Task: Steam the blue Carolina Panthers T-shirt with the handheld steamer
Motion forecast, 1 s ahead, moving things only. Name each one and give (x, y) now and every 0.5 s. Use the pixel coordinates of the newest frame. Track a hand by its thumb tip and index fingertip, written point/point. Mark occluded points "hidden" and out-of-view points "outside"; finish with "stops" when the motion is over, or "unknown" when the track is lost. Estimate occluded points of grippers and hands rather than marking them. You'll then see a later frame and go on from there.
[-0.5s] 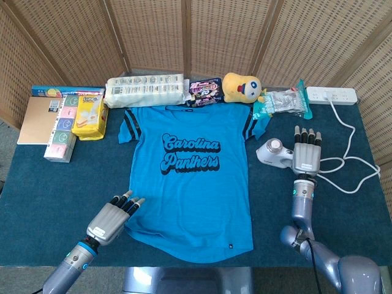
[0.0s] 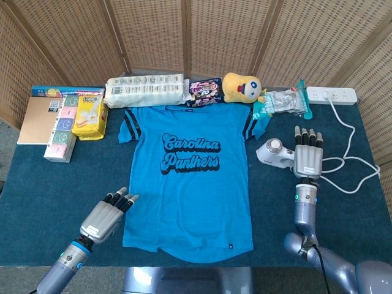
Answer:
left robot hand: (118, 223)/(137, 197) (102, 224)/(119, 193) (74, 223)/(86, 197)
right robot hand: (294, 162)/(297, 127) (294, 176)/(298, 140) (302, 198)/(304, 173)

